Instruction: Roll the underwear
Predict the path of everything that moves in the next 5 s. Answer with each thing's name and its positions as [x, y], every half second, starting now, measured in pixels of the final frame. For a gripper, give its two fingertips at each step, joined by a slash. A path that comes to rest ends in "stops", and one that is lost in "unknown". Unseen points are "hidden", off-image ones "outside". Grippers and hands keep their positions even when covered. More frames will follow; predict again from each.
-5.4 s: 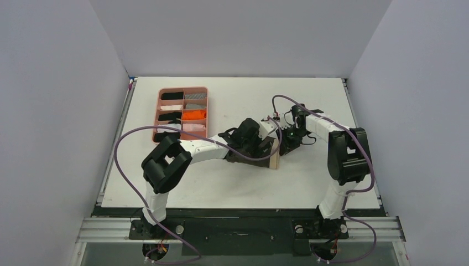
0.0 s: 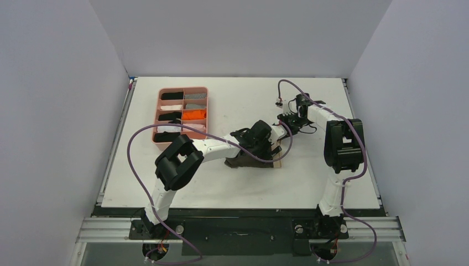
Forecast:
robot's left gripper: [257, 141]/[269, 156] [257, 141]/[269, 156] [259, 144]/[270, 159] [264, 146]/[274, 162] [273, 142]/[283, 158] [273, 152]/[281, 166] [274, 154]/[282, 167] [278, 152]/[285, 164] [281, 151]/[289, 162] [281, 152]/[288, 162] [280, 147]/[289, 158]
robot's right gripper: [277, 140]/[277, 140] [278, 139]/[278, 139] [280, 134]/[280, 134] [282, 135]/[282, 135] [281, 136]/[282, 135] [284, 135]/[287, 134] [285, 138]/[289, 137] [288, 139]/[291, 138] [290, 140]/[294, 139] [291, 142]/[295, 142] [292, 141]/[298, 140]

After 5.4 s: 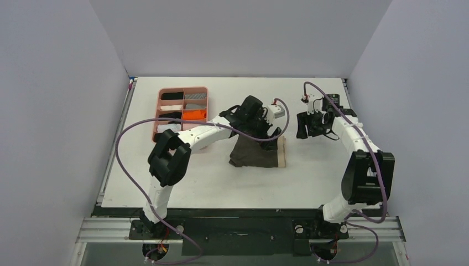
robot's left gripper: [267, 136]/[277, 148] [238, 123]/[250, 136] [235, 124]/[248, 133] [235, 125]/[247, 131] [211, 121]/[225, 131] [169, 126]/[187, 137] [170, 128]/[187, 138] [173, 127]/[190, 136] [175, 124]/[192, 133] stops
robot's right gripper: [297, 137]/[306, 135] [307, 127]/[323, 122] [294, 137]/[311, 133] [280, 139]/[294, 135] [266, 148]/[277, 137] [244, 154]/[251, 142] [248, 134]/[259, 126] [275, 128]/[289, 124] [299, 129]/[314, 124] [305, 141]/[318, 135] [300, 151]/[311, 143]

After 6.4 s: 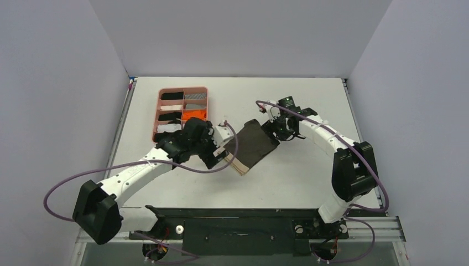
dark olive underwear with beige waistband: [251, 146] [250, 144] [250, 144] [250, 144] [249, 143] [252, 149] [257, 158] [256, 161] stops
robot's left gripper: [210, 142]/[220, 160] [241, 160]/[243, 177] [241, 160]/[244, 175] [241, 163]/[243, 175] [242, 171]/[242, 172] [242, 179]/[242, 179] [242, 184]/[242, 184] [237, 186]/[237, 186] stops
robot's right gripper: [272, 143]/[282, 135] [283, 139]/[294, 135] [284, 139]/[295, 135] [285, 139]/[296, 135] [285, 140]/[295, 136] [286, 147]/[295, 143] [288, 169]/[295, 161] [285, 179]/[290, 170] [280, 180]/[285, 171] [278, 176]/[280, 173] [279, 178]/[279, 178]

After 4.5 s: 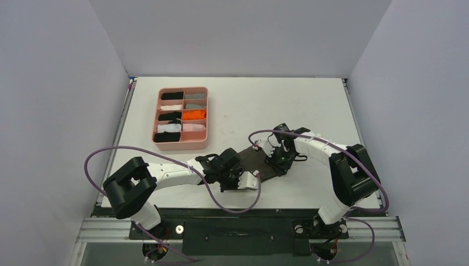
dark olive underwear with beige waistband: [256, 163] [254, 162] [253, 160] [250, 158] [251, 152] [252, 147] [253, 144] [254, 141] [256, 140] [257, 143] [256, 144]
robot's left gripper: [237, 189]/[237, 189] [236, 189]/[236, 189] [235, 187]/[235, 187] [231, 170]/[231, 170] [228, 162]/[228, 162] [229, 155]/[229, 155] [231, 149]/[231, 149] [232, 147]/[232, 147] [236, 146]/[236, 146] [248, 150]/[248, 150] [242, 147]/[242, 147]
robot's right gripper: [278, 176]/[280, 173] [279, 178]/[279, 178] [280, 174]/[280, 174] [274, 161]/[274, 161] [271, 146]/[271, 146] [268, 143]/[268, 143] [268, 141]/[272, 140] [269, 133]/[274, 130] [260, 137]/[265, 134] stops

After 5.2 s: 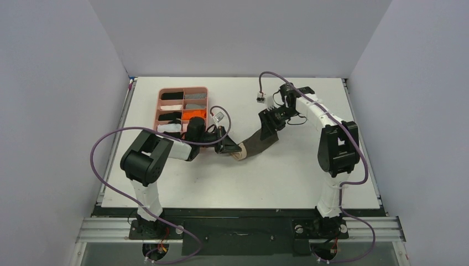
robot's left gripper: [241, 150]/[241, 150] [240, 154]/[240, 154] [239, 155]/[239, 155] [238, 154]/[239, 154] [236, 153]/[240, 154] [236, 153]/[241, 154] [237, 153]/[243, 157] [238, 155]/[246, 165] [237, 157]/[244, 167] [239, 159]/[245, 167] [240, 158]/[243, 163]
robot's right gripper: [260, 140]/[265, 136] [253, 139]/[258, 136] [246, 143]/[251, 141] stops

